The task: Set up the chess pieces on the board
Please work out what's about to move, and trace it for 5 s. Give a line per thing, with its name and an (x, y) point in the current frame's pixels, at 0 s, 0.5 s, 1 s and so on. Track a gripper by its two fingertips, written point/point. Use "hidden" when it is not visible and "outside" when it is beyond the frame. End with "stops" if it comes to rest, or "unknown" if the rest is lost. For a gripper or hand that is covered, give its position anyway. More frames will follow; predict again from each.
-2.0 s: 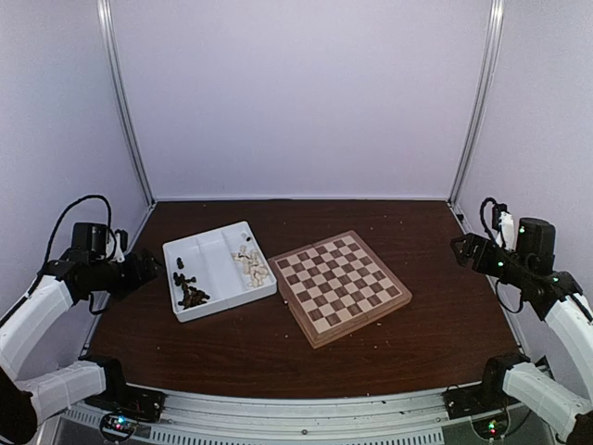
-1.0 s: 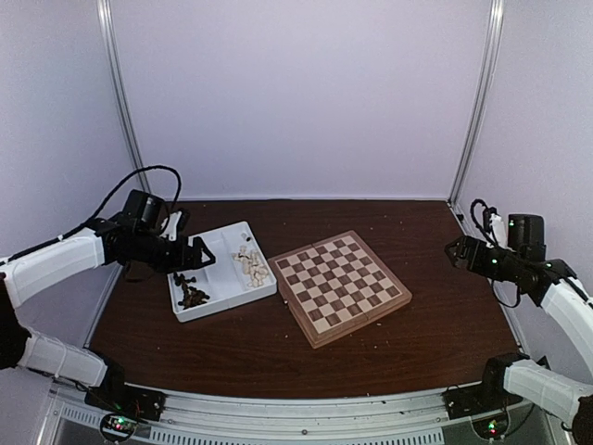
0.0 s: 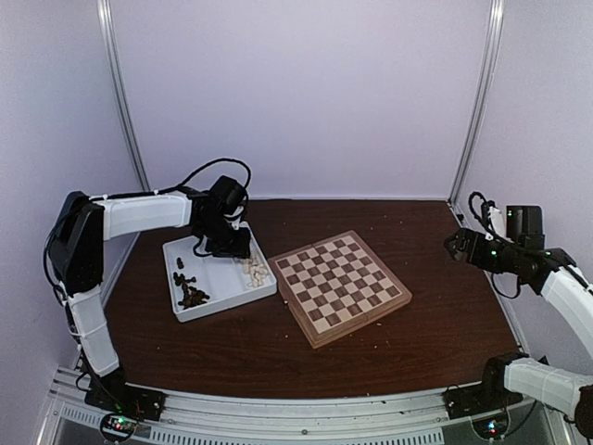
tall white chess piece: (247, 266) hidden hidden hidden hidden (276, 266) (303, 267) (302, 273) hidden hidden hidden
robot's left gripper: (234, 255)/(249, 256) (237, 262)/(249, 262) (242, 267)/(252, 267) (242, 267)/(247, 268) (234, 264)/(239, 265) (268, 275)/(271, 274) (293, 273)/(297, 273) (290, 278)/(294, 278) (294, 290)/(299, 290) (295, 294)/(300, 294) (295, 297)/(300, 297)
robot's right gripper: (445, 242)/(473, 252) (451, 238)/(480, 248) (453, 241)/(482, 250) (454, 242)/(483, 251) (445, 241)/(471, 251) (432, 241)/(451, 245) (386, 277)/(409, 260) (348, 285)/(373, 259) (316, 307)/(326, 270) (300, 306)/(302, 285) (297, 298)/(298, 288)

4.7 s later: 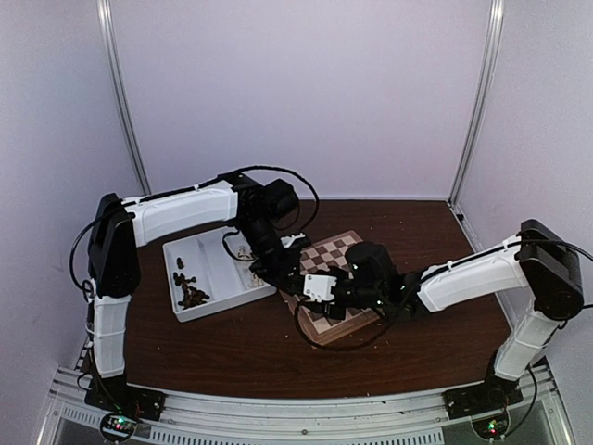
robot's left gripper: (295, 295)/(300, 294) (296, 297)/(300, 297) (290, 289)/(305, 288) (283, 277)/(295, 278) (283, 259)/(291, 273) (297, 253)/(304, 267) (301, 257)/(306, 269) (304, 263)/(306, 267) (301, 258)/(304, 263) (302, 271)/(306, 274) (304, 272)/(309, 275)
robot's right gripper: (298, 304)/(300, 285) (297, 298)/(299, 291) (304, 305)/(306, 298) (299, 292)/(302, 285) (297, 286)/(300, 280) (296, 284)/(298, 278) (295, 282)/(298, 275) (294, 280)/(296, 274) (310, 294)/(321, 272) (357, 290)/(377, 271) (371, 300)/(391, 282)

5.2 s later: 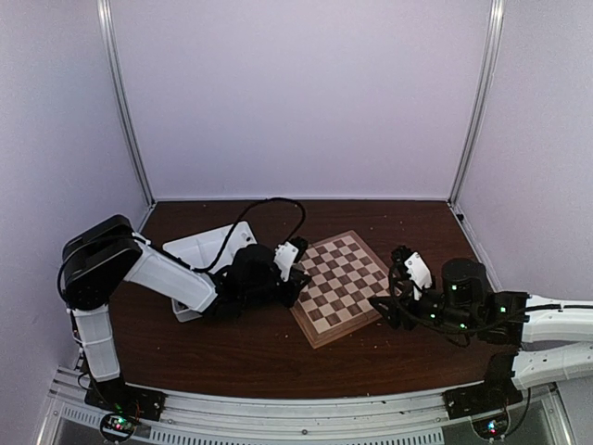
robot's left gripper: (305, 275)/(309, 278) (306, 279)/(310, 281) (301, 283)/(311, 290) (291, 274)/(307, 284) (229, 262)/(260, 269) (197, 283)/(209, 285) (222, 272)/(230, 273) (247, 253)/(256, 255) (248, 257)/(256, 257) (252, 258)/(255, 258) (248, 252)/(251, 252)
robot's right gripper: (371, 300)/(391, 282) (370, 300)/(391, 281) (370, 300)/(390, 281) (370, 300)/(390, 281) (371, 295)/(402, 274) (374, 304)/(403, 282) (373, 304)/(402, 283) (375, 303)/(405, 282) (379, 301)/(408, 279) (379, 301)/(409, 280) (375, 299)/(404, 278)

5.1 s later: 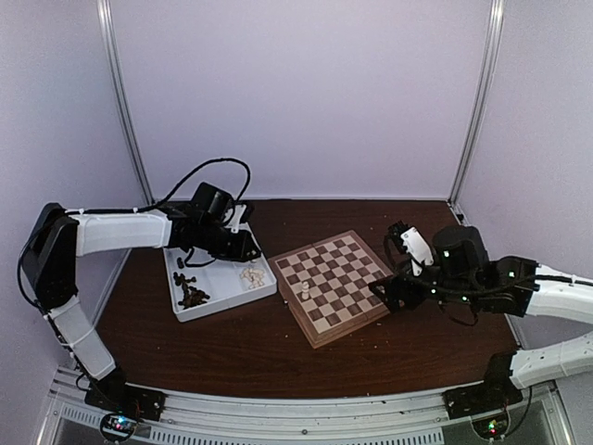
white chess piece: (255, 259) (302, 289) (321, 306) (325, 316) (322, 318) (320, 315) (317, 312) (314, 308) hidden hidden (310, 297)
robot's left gripper: (256, 254)/(260, 255) (308, 289)/(311, 293) (324, 295)/(327, 300) (323, 315)/(326, 322) (316, 316)/(323, 328) (319, 313)/(326, 324) (319, 312)/(322, 317) (312, 307)/(317, 311) (312, 302)/(316, 306) stops
robot's right gripper: (370, 286)/(398, 267) (353, 273)/(378, 262) (348, 299)/(371, 293) (335, 312)/(356, 307) (332, 316)/(352, 312) (335, 312)/(355, 306) (337, 310)/(357, 304) stops

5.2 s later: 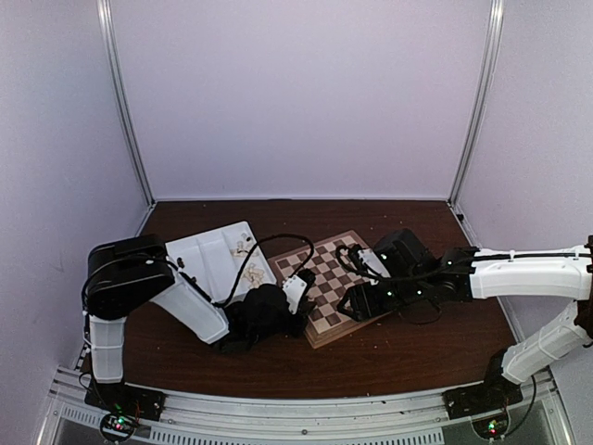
white chess piece: (240, 248) hidden hidden hidden hidden (240, 248) (240, 248) (240, 248) hidden (247, 262) (267, 287)
robot's left gripper: (307, 299)/(314, 304) (298, 302)/(306, 308) (272, 306)/(283, 314) (229, 266)/(241, 269) (239, 250)/(249, 252) (234, 228)/(243, 231) (239, 242)/(246, 243) (241, 248)/(243, 249) (229, 246)/(232, 246) (238, 263)/(241, 263) (267, 283)/(269, 285)
robot's right gripper: (339, 308)/(359, 302) (338, 307)/(358, 301) (340, 305)/(360, 299) (347, 301)/(367, 294) (359, 299)/(379, 292) (367, 294)/(387, 287) (368, 295)/(389, 288) (372, 295)/(392, 288) (373, 296)/(393, 290) (362, 302)/(381, 294) (341, 295)/(357, 288)

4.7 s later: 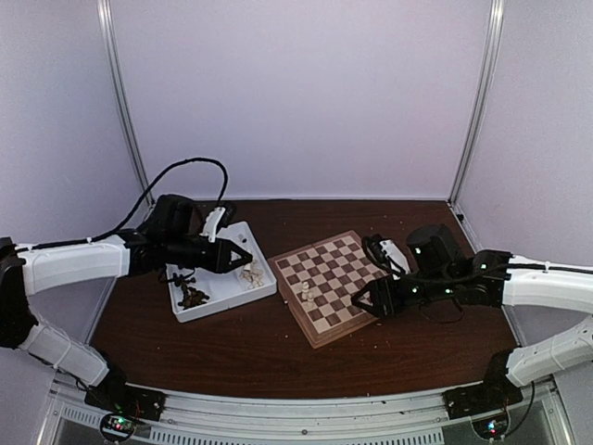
white chess piece: (247, 262) (288, 299) (317, 313) hidden hidden hidden hidden hidden (334, 317) hidden (322, 311)
robot's left gripper: (248, 258)/(251, 259) (282, 288)/(284, 291) (321, 309)/(322, 314) (328, 304)/(330, 308) (329, 307)/(330, 311) (328, 309)/(330, 313) (330, 312)/(333, 318) (322, 312)/(330, 328) (296, 304)/(306, 320) (271, 306)/(282, 317) (265, 295)/(281, 309)
robot's right gripper: (352, 301)/(370, 294) (332, 287)/(349, 280) (332, 305)/(350, 298) (326, 304)/(341, 301) (325, 305)/(336, 304) (327, 308)/(331, 308) (329, 313)/(333, 313) (338, 314)/(341, 313) (329, 313)/(333, 311) (316, 317)/(323, 312) (315, 308)/(330, 299)

